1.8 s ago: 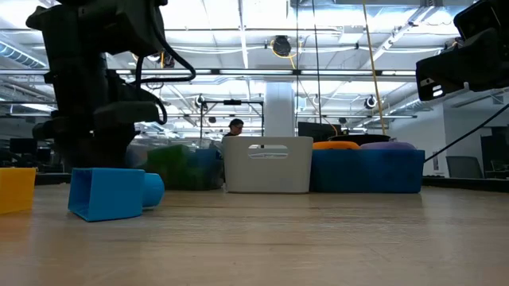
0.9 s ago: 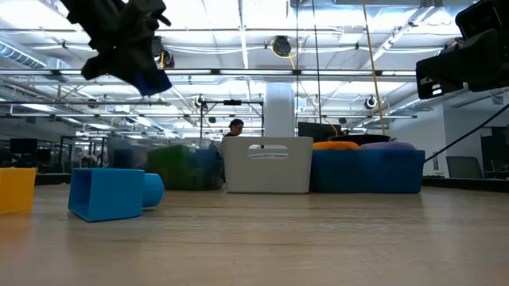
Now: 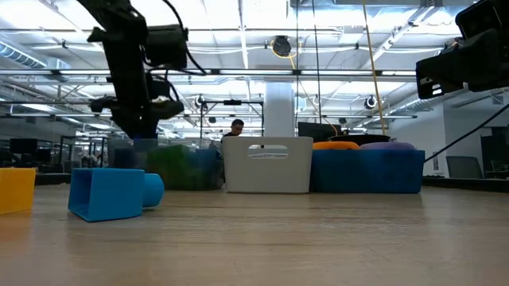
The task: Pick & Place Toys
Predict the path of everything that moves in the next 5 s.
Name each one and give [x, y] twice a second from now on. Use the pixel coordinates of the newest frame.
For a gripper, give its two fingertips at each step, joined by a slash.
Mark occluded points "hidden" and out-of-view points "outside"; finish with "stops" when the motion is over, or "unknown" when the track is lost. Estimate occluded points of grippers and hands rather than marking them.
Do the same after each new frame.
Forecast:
dark blue toy block: [145, 141] [143, 156] hidden hidden hidden hidden hidden hidden hidden hidden hidden
yellow toy block: [11, 190] [11, 190] [11, 190] [11, 190] [11, 190] [13, 188] [23, 180] [33, 172] [67, 155] [117, 133] [167, 111]
robot's left gripper: [143, 146]/[151, 147] [136, 148]/[153, 151] [146, 113]/[164, 105] [141, 51]/[137, 10] [33, 135]/outside [26, 195]/outside [25, 204]/outside [15, 205]/outside [83, 132]/[74, 126] [159, 78]/[163, 71] [179, 102]/[187, 99]

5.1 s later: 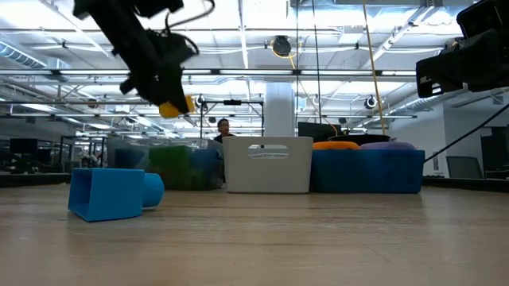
yellow toy block: [177, 106] [169, 149] hidden hidden hidden hidden hidden hidden hidden hidden hidden
light blue toy block: [115, 194] [115, 194] [115, 194] [115, 194] [115, 194] [115, 194] [122, 193] [137, 192] [153, 190] [156, 191] [172, 192]
robot's left gripper: [180, 113]/[188, 110] [176, 156]/[185, 157] [175, 159]/[187, 162] [181, 112]/[194, 105] [186, 38]/[180, 2] [127, 97]/[75, 63] [129, 182]/[88, 180] [142, 181]/[113, 185] [147, 177]/[127, 181] [142, 179]/[142, 179] [148, 178]/[147, 178]

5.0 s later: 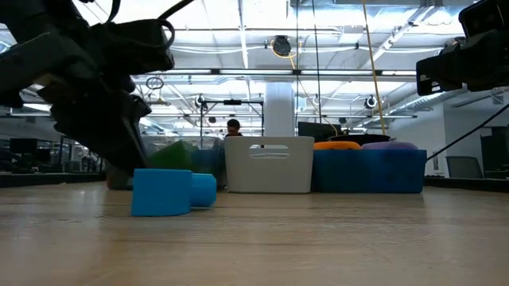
light blue toy block: [172, 192] [169, 192] [212, 190] [302, 191] [302, 191] [300, 191] [272, 191] [204, 191] stops
robot's left gripper: [148, 178]/[147, 178] [145, 193]/[140, 198] [186, 166]/[180, 171] [215, 208]/[213, 213] [258, 111]/[256, 106] [293, 143]/[296, 136] [252, 190]/[250, 192] [203, 113]/[194, 105] [204, 106]/[195, 98] [219, 99]/[213, 88] [188, 138]/[163, 146]

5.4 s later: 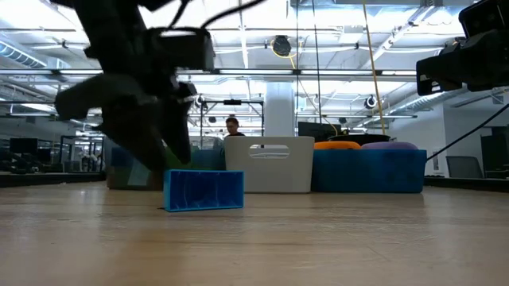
light blue toy block: [204, 191] [205, 191] [210, 192] [219, 195] [219, 195] [220, 196] [219, 120] [205, 100] [183, 117] [161, 134] [153, 141]
robot's left gripper: [185, 160]/[166, 173] [205, 185]/[173, 206] [183, 202]/[135, 215] [205, 191]/[167, 200] [207, 202]/[168, 215] [206, 214]/[177, 225] [210, 174]/[197, 176] [184, 65]/[183, 62] [153, 116]/[156, 116] [139, 149]/[146, 151] [149, 123]/[158, 121]

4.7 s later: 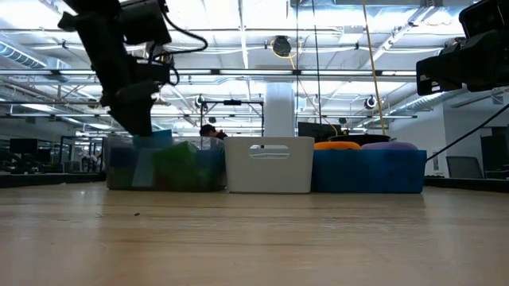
light blue toy block: [153, 141] [153, 141] [154, 141] [154, 141] [154, 141] [154, 141] [154, 141] [152, 140] [144, 136] [129, 139] [128, 139]
yellow two-stud toy block: hidden hidden hidden hidden hidden hidden [178, 30] [198, 91] [204, 139] [204, 145] [206, 146]
robot's left gripper: [142, 143]/[151, 145] [151, 111]/[156, 101] [95, 27]/outside [1, 157]/outside outside outside [173, 50]/[170, 37] [196, 98]/[203, 93] [194, 149]/[204, 148] [193, 152]/[207, 148] [196, 108]/[208, 95]

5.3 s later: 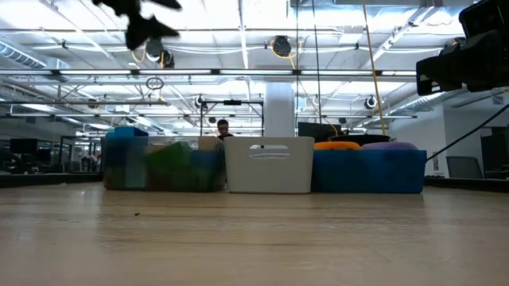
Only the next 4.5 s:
robot's left gripper: [183, 42]/[186, 18] outside [121, 44]/[111, 17] [127, 60]/[110, 36] [130, 66]/[115, 45] [130, 71]/[112, 50] stops
robot's right gripper: [420, 72]/[419, 72] [420, 72]/[419, 72] [420, 72]/[419, 72] [420, 72]/[419, 72] [420, 72]/[419, 72] [419, 72]/[419, 72] [417, 63]/[416, 63] [421, 41]/[421, 41] [420, 49]/[420, 49] [417, 65]/[417, 65]

